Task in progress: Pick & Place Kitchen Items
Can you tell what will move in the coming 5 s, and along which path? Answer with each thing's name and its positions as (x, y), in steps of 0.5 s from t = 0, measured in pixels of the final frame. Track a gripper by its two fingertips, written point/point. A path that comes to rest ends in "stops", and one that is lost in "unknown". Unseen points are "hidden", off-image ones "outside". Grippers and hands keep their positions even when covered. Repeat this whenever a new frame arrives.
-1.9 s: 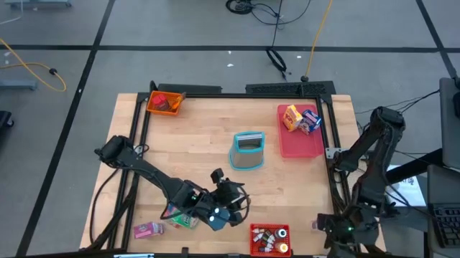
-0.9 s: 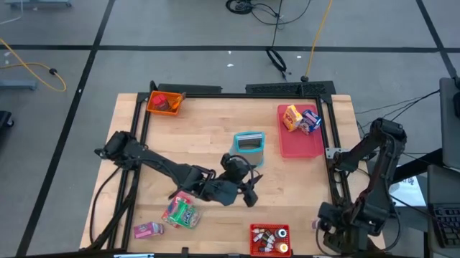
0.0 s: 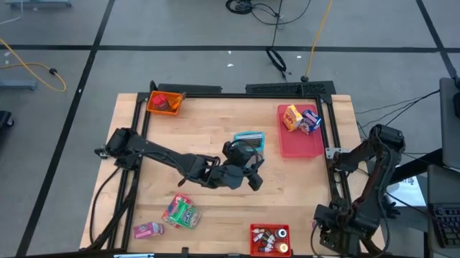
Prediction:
purple spice jar with black lid: (323, 226) hidden hidden hidden hidden (296, 200) (284, 193) (275, 194) (272, 195) (266, 194) (263, 193)
robot's left gripper: (257, 151)/(264, 159) (257, 147)/(264, 154) (257, 146)/(264, 154) (257, 146)/(264, 154) (257, 146)/(264, 154) (258, 147)/(265, 154) (265, 174)/(268, 184) (265, 187)/(265, 197) (264, 194)/(263, 205) (265, 190)/(263, 207) (263, 194)/(263, 201)
robot's right gripper: (322, 230)/(328, 214) (319, 228)/(325, 212) (320, 227)/(325, 212) (321, 224)/(324, 214) (311, 218)/(313, 207) (296, 202)/(298, 191) (284, 199)/(285, 188) (273, 199)/(273, 187) (270, 199)/(270, 187) (266, 198)/(265, 186) (263, 199)/(263, 186)

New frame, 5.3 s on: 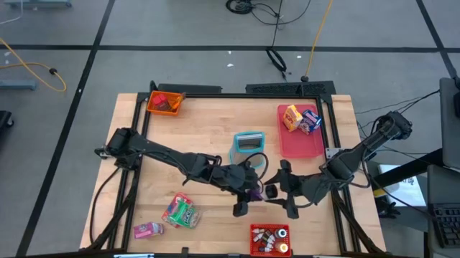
purple spice jar with black lid: (263, 193) (239, 169) (203, 143) (183, 118) (171, 108) (167, 103) (164, 101) hidden hidden hidden hidden
robot's left gripper: (262, 192)/(262, 200) (239, 166)/(242, 173) (204, 141)/(209, 146) (184, 118)/(190, 121) (171, 109)/(177, 110) (164, 105)/(170, 106) (162, 102)/(168, 102) (158, 99)/(164, 99) (157, 98)/(162, 97) (162, 96)/(169, 96) (161, 95)/(172, 95)
robot's right gripper: (265, 200)/(263, 184) (271, 200)/(270, 185) (274, 209)/(272, 195) (274, 204)/(273, 190) (271, 196)/(271, 183) (270, 195)/(270, 181) (270, 190)/(271, 177) (269, 188)/(271, 175) (268, 183)/(269, 170) stops

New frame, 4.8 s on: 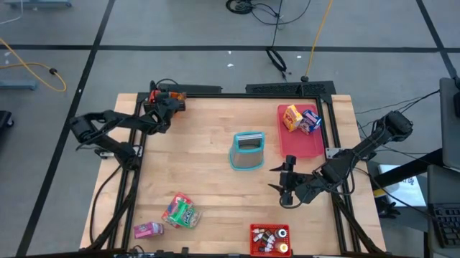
robot's left gripper: (160, 95)/(171, 95) (161, 95)/(173, 96) (164, 95)/(176, 97) (186, 120)/(193, 126) (192, 150)/(196, 158) (187, 181)/(190, 187) (185, 194)/(186, 199) (184, 198)/(186, 205) (182, 200)/(185, 206) (183, 206)/(186, 212) (182, 207)/(186, 211)

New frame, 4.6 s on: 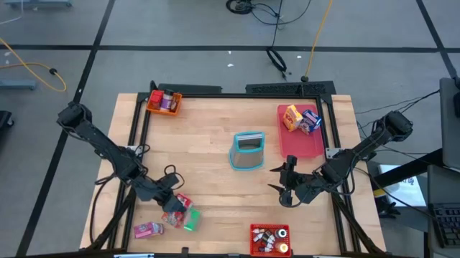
green snack packet: (191, 219) (191, 219) (191, 219) (190, 219) (190, 219) (190, 219) (189, 219) (188, 219) (192, 218) (215, 216) (236, 211)
robot's left gripper: (183, 206)/(186, 212) (182, 207)/(186, 212) (178, 207)/(186, 214) (179, 213)/(189, 220) (178, 215)/(190, 222) (184, 214)/(195, 221) (182, 216)/(193, 223) (183, 213)/(193, 220) (191, 214)/(192, 215) (214, 213)/(214, 215) (234, 207)/(234, 209)
robot's right gripper: (268, 183)/(270, 171) (268, 183)/(270, 171) (268, 185)/(270, 172) (268, 186)/(270, 173) (268, 186)/(270, 173) (268, 186)/(270, 173) (268, 186)/(270, 173) (268, 186)/(270, 173) (268, 186)/(270, 173) (263, 189)/(264, 176) (258, 206)/(255, 192)

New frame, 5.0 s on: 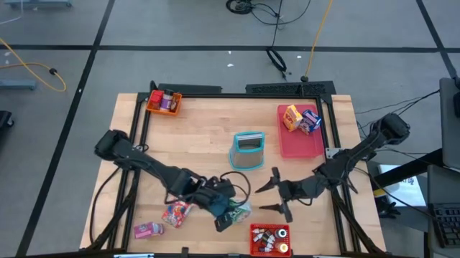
green snack packet: (236, 211) (241, 209) (245, 207) (249, 205) (256, 203) (270, 189) (287, 161) (291, 138) (294, 125) (295, 119) (292, 115)
robot's left gripper: (234, 207)/(234, 209) (245, 205)/(245, 206) (245, 202)/(245, 204) (246, 202)/(247, 208) (245, 200)/(244, 207) (238, 202)/(238, 210) (235, 202)/(235, 210) (236, 195)/(237, 203) (238, 186)/(240, 194) (242, 172)/(243, 180) (243, 164)/(245, 171)
robot's right gripper: (258, 206)/(255, 192) (251, 208)/(247, 195) (249, 209)/(245, 198) (250, 210)/(247, 203) (257, 209)/(254, 201) (274, 200)/(273, 191) (286, 168)/(290, 161) (290, 142)/(295, 137) (289, 131)/(295, 128) (291, 124)/(296, 121) (288, 118)/(294, 116)

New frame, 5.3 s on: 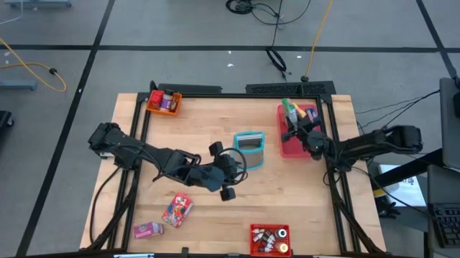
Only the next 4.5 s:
robot's left gripper: (242, 164)/(244, 171) (242, 164)/(244, 171) (242, 164)/(244, 171) (242, 164)/(244, 171) (230, 169)/(233, 176) (206, 177)/(210, 183) (177, 203)/(179, 210) (156, 218)/(158, 225) (144, 224)/(148, 231) (142, 223)/(146, 234)
robot's right gripper: (287, 116)/(292, 113) (286, 113)/(291, 111) (282, 112)/(289, 109) (282, 112)/(290, 108) (279, 118)/(285, 112) (276, 140)/(280, 132) (267, 165)/(269, 156) (269, 180)/(269, 170) stops

